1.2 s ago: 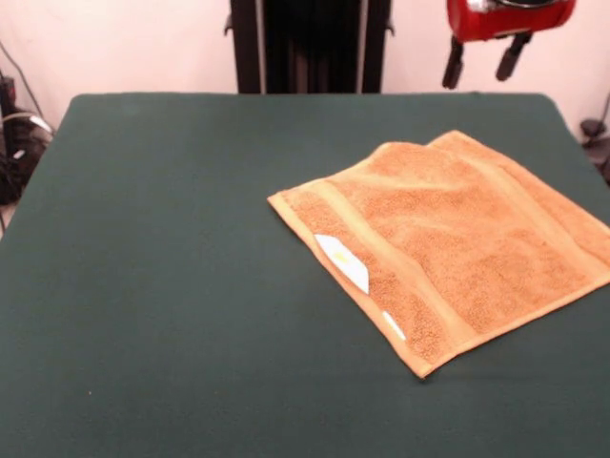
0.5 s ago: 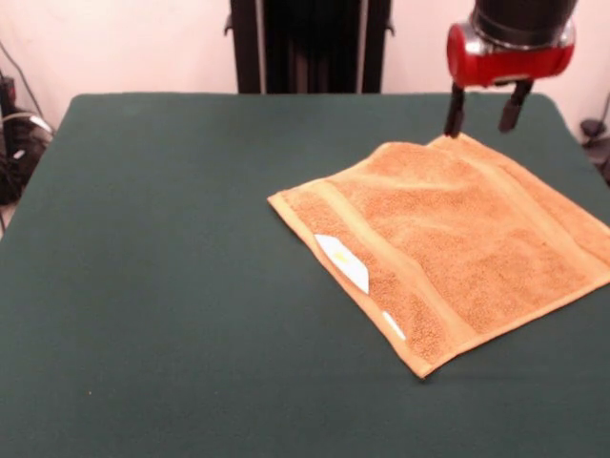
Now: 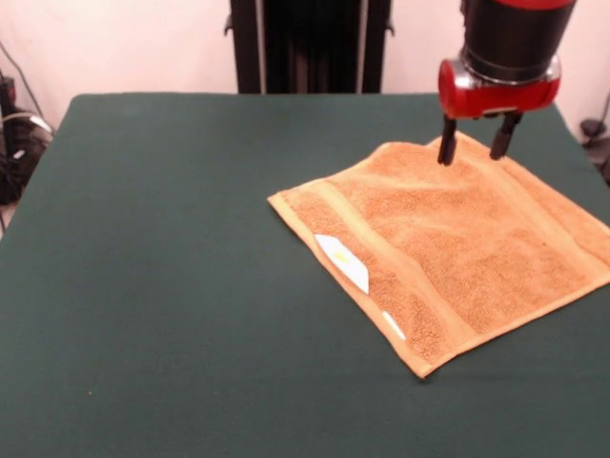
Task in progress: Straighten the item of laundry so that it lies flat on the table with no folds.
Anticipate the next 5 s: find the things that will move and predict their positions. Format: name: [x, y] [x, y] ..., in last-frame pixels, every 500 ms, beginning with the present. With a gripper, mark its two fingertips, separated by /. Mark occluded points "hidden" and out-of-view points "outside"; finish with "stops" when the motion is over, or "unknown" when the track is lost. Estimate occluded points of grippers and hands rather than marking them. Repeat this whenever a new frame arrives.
gripper: [497, 159]/[459, 163] [489, 160]/[452, 164] [470, 138]/[435, 142] [450, 104]/[415, 106] [463, 97]/[428, 99] [487, 118]/[454, 121] [486, 163]/[454, 166] [479, 183]/[449, 186] stops

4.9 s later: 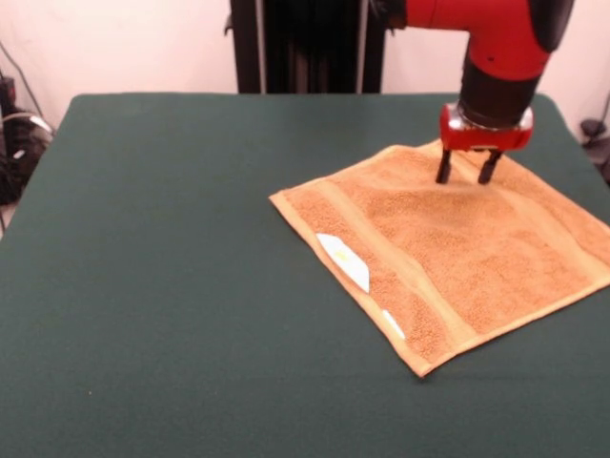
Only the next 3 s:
gripper: [483, 185]/[453, 184] [483, 185]/[452, 184] [481, 171]/[450, 169] [492, 100]/[458, 99] [495, 66]/[455, 64] [475, 60]/[431, 57] [457, 64]/[414, 60]

